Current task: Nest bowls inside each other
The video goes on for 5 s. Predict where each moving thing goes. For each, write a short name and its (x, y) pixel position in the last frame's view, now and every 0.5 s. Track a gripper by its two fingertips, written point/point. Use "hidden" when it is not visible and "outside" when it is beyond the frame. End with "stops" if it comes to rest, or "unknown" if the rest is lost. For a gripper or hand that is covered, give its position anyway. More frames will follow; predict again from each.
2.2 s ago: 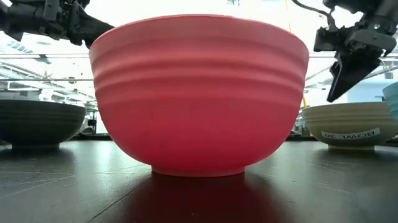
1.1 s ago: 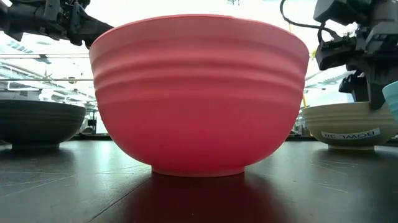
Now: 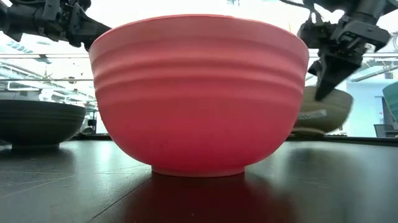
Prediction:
beige bowl with label: (314, 111) (287, 76) (267, 52) (248, 33) (237, 27) hidden hidden hidden hidden hidden hidden
left gripper: (134, 41)/(126, 50) (132, 42)/(124, 51) (132, 43)/(124, 52) (131, 44)/(123, 52) (130, 44)/(122, 53) (130, 45)/(122, 54) (129, 46)/(121, 55) (129, 47)/(121, 55) (128, 48)/(120, 56) (128, 48)/(120, 56) (131, 44)/(123, 52)
right gripper: (318, 100)/(316, 98) (291, 64)/(289, 62) (272, 40)/(269, 38) (255, 24)/(253, 21) (246, 28)/(244, 25) (242, 48)/(240, 45) (238, 67)/(235, 65) (234, 83)/(231, 81) (239, 92)/(224, 89) (238, 73)/(223, 71) (248, 60)/(237, 57)

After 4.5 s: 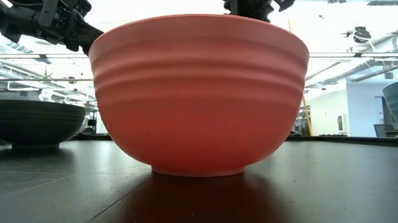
left gripper: (128, 48)/(120, 56) (131, 44)/(123, 52) (133, 40)/(125, 49) (141, 40)/(132, 48) (150, 40)/(140, 47) (139, 59)/(129, 65) (137, 83)/(127, 87) (145, 98)/(134, 102) (154, 108)/(142, 111) (161, 112)/(149, 114) (163, 115)/(150, 118)
right gripper: (238, 73)/(223, 71) (248, 60)/(237, 57) (258, 47)/(251, 42) (270, 49)/(267, 49) (282, 55)/(283, 61) (286, 55)/(287, 63) (285, 51)/(287, 60) (284, 46)/(287, 57) stops

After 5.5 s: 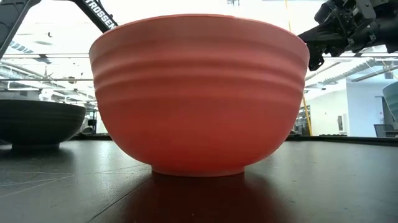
left gripper: (163, 123)/(154, 124) (164, 120)/(159, 121) (168, 115)/(163, 116) (167, 116)/(162, 117) (167, 118)/(161, 120) (168, 122)/(161, 123) (170, 123)/(161, 124) (172, 124)/(161, 126) (176, 124)/(164, 125) (184, 120)/(170, 121) (186, 106)/(172, 107)
right gripper: (285, 42)/(287, 56) (285, 43)/(288, 57) (288, 46)/(290, 59) (288, 46)/(290, 59) (289, 45)/(290, 59) (291, 44)/(292, 59) (296, 41)/(293, 59) (300, 39)/(295, 58) (302, 38)/(296, 58) stops

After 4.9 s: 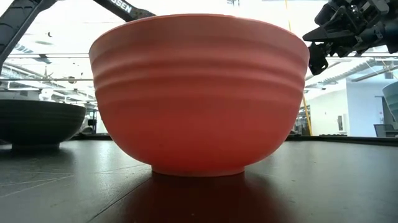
left gripper: (187, 107)/(173, 108) (182, 102)/(168, 103) (179, 110)/(165, 111) (180, 120)/(166, 121) (181, 126)/(171, 127) (184, 128)/(178, 130) (187, 126)/(183, 127) (190, 98)/(186, 99) (192, 52)/(188, 53) (193, 31)/(189, 33) (195, 83)/(191, 85)
right gripper: (302, 38)/(297, 59) (309, 31)/(297, 55) (313, 29)/(298, 52) (313, 29)/(298, 52) (313, 30)/(299, 53) (314, 32)/(300, 55) (315, 34)/(301, 55) (315, 37)/(301, 58) (315, 41)/(302, 61) (315, 42)/(302, 62) (313, 35)/(302, 57)

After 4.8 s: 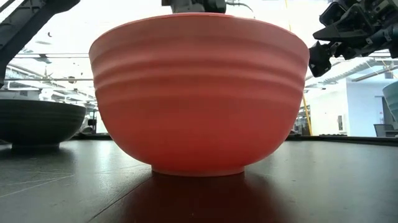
left gripper: (194, 81)/(190, 82) (195, 88)/(192, 89) (195, 94)/(191, 96) (197, 94)/(189, 96) (201, 85)/(185, 86) (200, 75)/(183, 77) (194, 45)/(177, 46) (178, 39)/(162, 45) (160, 56)/(145, 63) (142, 75)/(129, 82) (127, 89)/(115, 98)
right gripper: (313, 35)/(302, 57) (313, 35)/(302, 57) (313, 35)/(302, 57) (313, 35)/(302, 57) (313, 35)/(302, 57) (313, 35)/(302, 57) (313, 36)/(302, 57) (313, 32)/(298, 51) (314, 33)/(299, 51) (314, 37)/(301, 54) (320, 41)/(307, 57)

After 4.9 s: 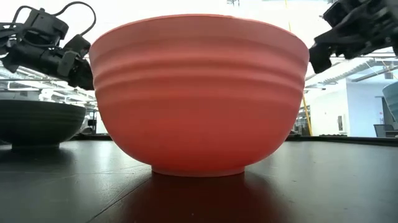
light blue bowl: (397, 111) (397, 111) (397, 111) (397, 111) (397, 111) (397, 111) (397, 102) (396, 78) (361, 55) (306, 37) (259, 20)
left gripper: (127, 90)/(116, 98) (126, 88)/(114, 96) (124, 86)/(112, 94) (122, 83)/(110, 92) stops
right gripper: (314, 39)/(302, 56) (342, 47)/(327, 63) (366, 56)/(347, 66) (378, 75)/(350, 64) (391, 93)/(360, 76) (397, 100)/(361, 86) (391, 100)/(352, 88) (376, 88)/(339, 81) (344, 67)/(315, 64) (304, 41)/(283, 43) (265, 20)/(251, 25)

